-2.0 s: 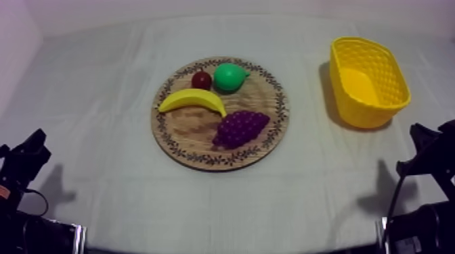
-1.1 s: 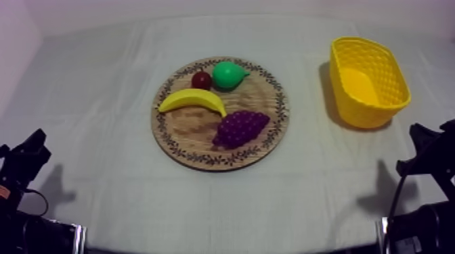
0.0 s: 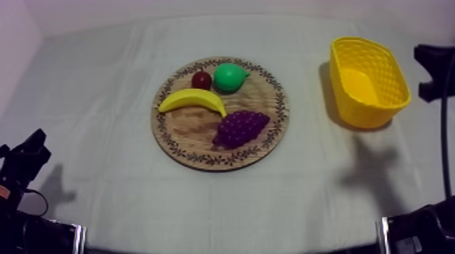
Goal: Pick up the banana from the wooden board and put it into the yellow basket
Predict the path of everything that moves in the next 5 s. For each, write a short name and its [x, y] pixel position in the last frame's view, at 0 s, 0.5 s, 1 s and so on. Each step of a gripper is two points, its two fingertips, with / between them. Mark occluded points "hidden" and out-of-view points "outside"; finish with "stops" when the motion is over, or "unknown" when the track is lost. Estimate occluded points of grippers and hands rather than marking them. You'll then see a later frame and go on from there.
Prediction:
dark red cherry: [201, 80] [201, 80] [201, 80] [201, 80] [201, 80] [201, 80] hidden hidden hidden hidden [221, 84]
green lime: [230, 77] [230, 77] [230, 77] [230, 77] [230, 77] [230, 77] [230, 77] [230, 77] [231, 78] [234, 80] [243, 84]
robot's right gripper: [415, 54]/[416, 54] outside outside [245, 29]/[245, 28] [242, 51]/[242, 50] [227, 83]/[230, 46] [199, 97]/[203, 56] [186, 110]/[191, 73] [187, 107]/[193, 74] [189, 107]/[196, 76] [196, 108]/[199, 88]

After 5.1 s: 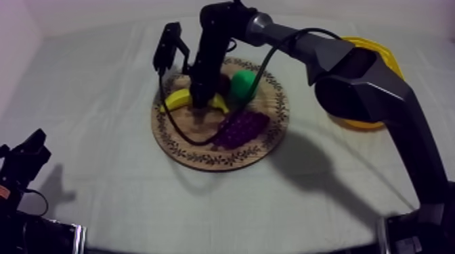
yellow banana: [195, 99] [206, 80] [236, 38] [307, 9] [349, 8] [371, 26] [374, 58] [364, 78] [354, 82] stops
dark red cherry: [221, 84] hidden [210, 74] [202, 84] [215, 95] [218, 101] [196, 101] [181, 101] [194, 101] [199, 102] [194, 104]
green lime: [245, 84] [247, 84] [234, 80] [231, 77] stops
robot's right gripper: [197, 106]/[199, 91] [208, 86]/[210, 75] [237, 47]/[240, 35] [292, 1]/outside outside [371, 29]/[382, 27] [366, 67]/[377, 64] [360, 77]/[376, 72] [368, 60]/[392, 57] [392, 52]/[409, 51] [404, 99]/[407, 99]

